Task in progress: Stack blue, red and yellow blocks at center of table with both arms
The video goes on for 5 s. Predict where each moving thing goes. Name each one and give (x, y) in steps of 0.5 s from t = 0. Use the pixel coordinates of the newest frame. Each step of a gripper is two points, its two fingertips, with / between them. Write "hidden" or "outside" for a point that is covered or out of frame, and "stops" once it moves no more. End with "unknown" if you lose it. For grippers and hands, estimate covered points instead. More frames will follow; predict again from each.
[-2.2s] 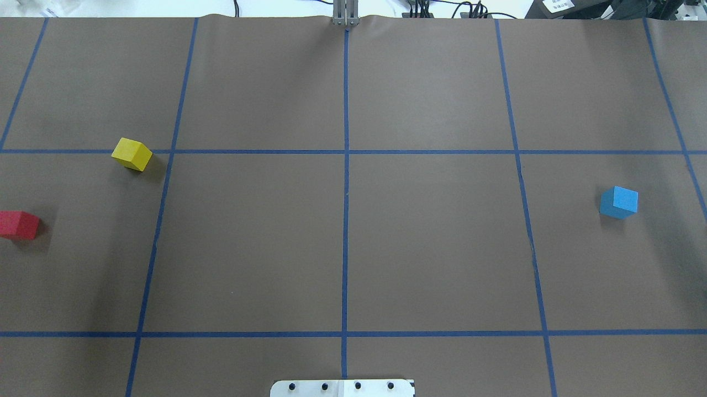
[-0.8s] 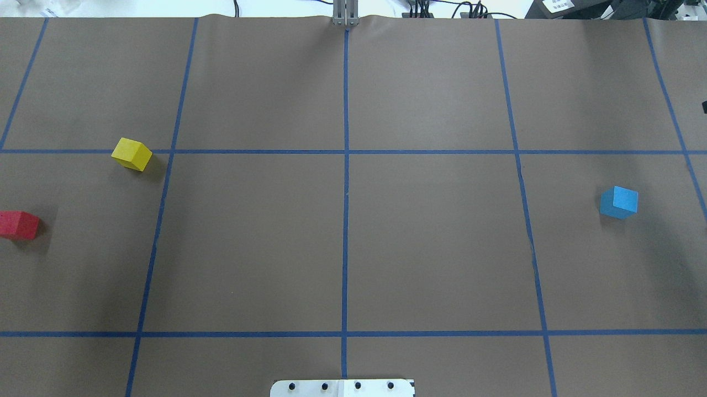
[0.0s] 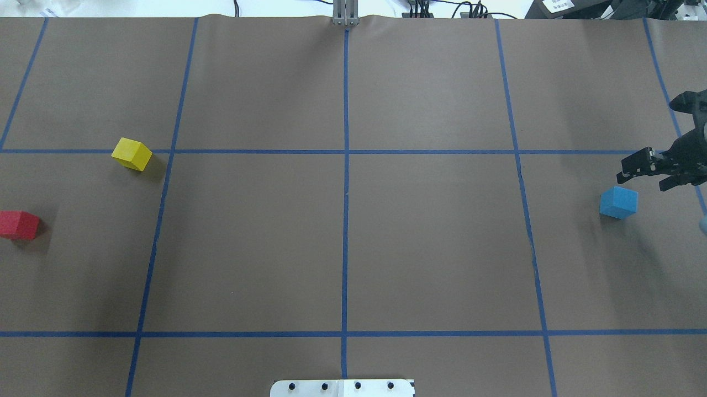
blue block: (619, 202) (618, 200) (618, 197) (616, 194) (545, 148) (421, 146) (333, 184) (340, 194) (345, 198) stops
robot's right gripper: (620, 180)/(660, 186) (608, 201)/(648, 206) (610, 208)/(649, 213) (605, 197)/(627, 200) (538, 144)/(561, 146) (399, 154)/(425, 151) (323, 189)/(348, 187) (330, 200)/(354, 199) (332, 202)/(361, 200) (324, 191)/(365, 189) (376, 130)/(420, 131)

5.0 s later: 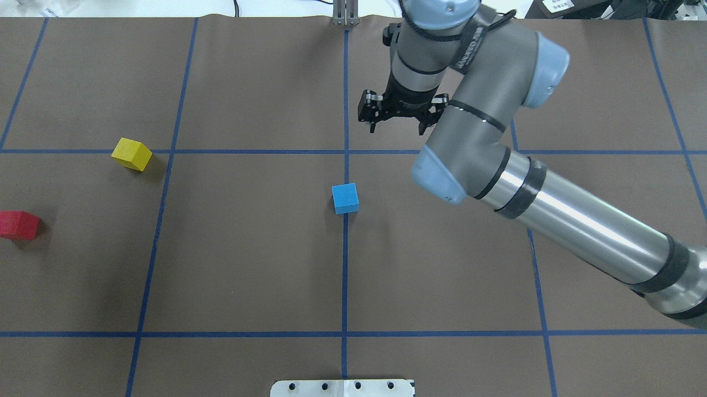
red block: (18, 225) (18, 225) (18, 225) (18, 225) (18, 225) (19, 224) (55, 212) (163, 181) (271, 149) (324, 163) (338, 183)
robot's left gripper: outside outside outside/(13, 196) outside/(30, 211) outside/(29, 224) outside/(30, 230) (19, 219)/(44, 219) (107, 165)/(136, 164) (261, 152)/(287, 147) (312, 169)/(337, 164) (325, 189)/(350, 184)
robot's right gripper: (375, 130)/(419, 132) (479, 94)/(523, 90) (509, 93)/(553, 87) (513, 94)/(557, 88) (516, 97)/(560, 91) (518, 98)/(562, 93) (520, 97)/(563, 92) (525, 95)/(569, 90) (533, 96)/(577, 91) stops

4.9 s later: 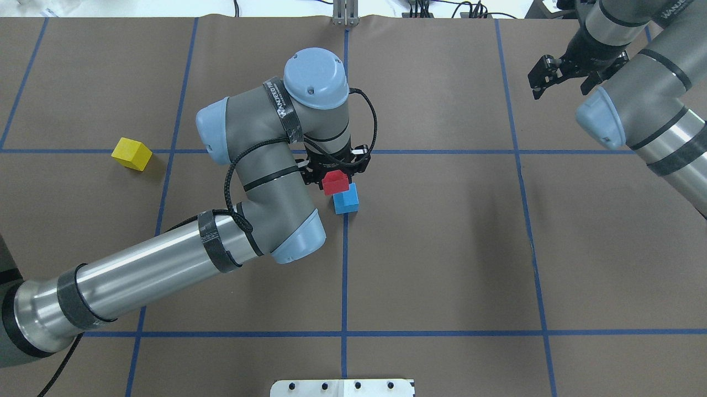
robot's left gripper: (323, 185)/(347, 180) (331, 196)/(356, 191) (333, 196)/(357, 192) (329, 195)/(366, 188) (327, 184)/(370, 176) (238, 143)/(285, 142) (129, 139)/(172, 153) (109, 154)/(147, 168) (107, 155)/(144, 169) (112, 145)/(149, 158) (112, 141)/(148, 154)

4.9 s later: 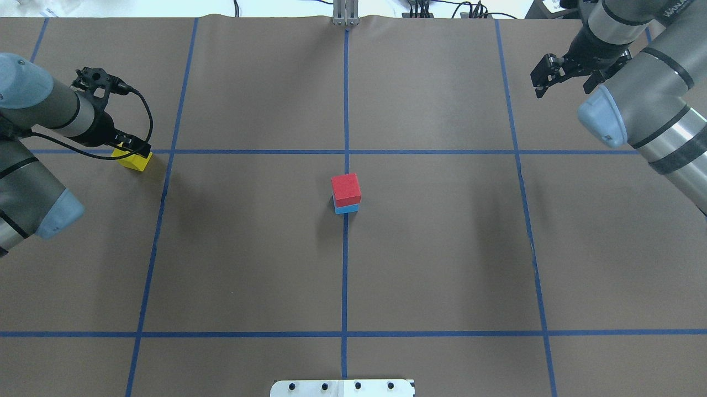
yellow block: (133, 156) (130, 153) (128, 151) (135, 126) (219, 132) (308, 153) (342, 164) (344, 169) (345, 173) (346, 176) (348, 178)
robot's left gripper: (112, 142)/(147, 154) (117, 141)/(150, 152) (126, 143)/(146, 149) (126, 117)/(151, 120) (196, 115)/(225, 109) (307, 159)/(335, 150) (325, 159)/(350, 151) (329, 166)/(353, 159) (329, 169)/(354, 162) (331, 174)/(355, 167) (334, 175)/(358, 168)

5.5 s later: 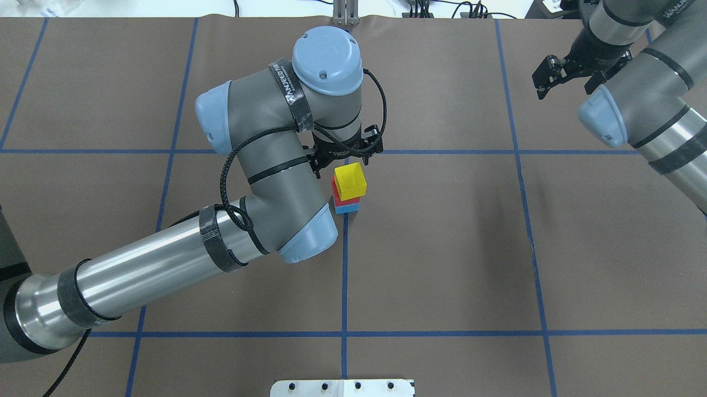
robot's left gripper: (321, 174)/(362, 163) (316, 165)/(361, 152) (202, 147)/(255, 142) (33, 126)/(91, 134) outside outside outside outside outside stops
robot's right gripper: (540, 96)/(584, 92) (541, 95)/(585, 90) (543, 91)/(588, 86) (570, 91)/(614, 84) (650, 91)/(692, 93) outside outside outside outside outside outside

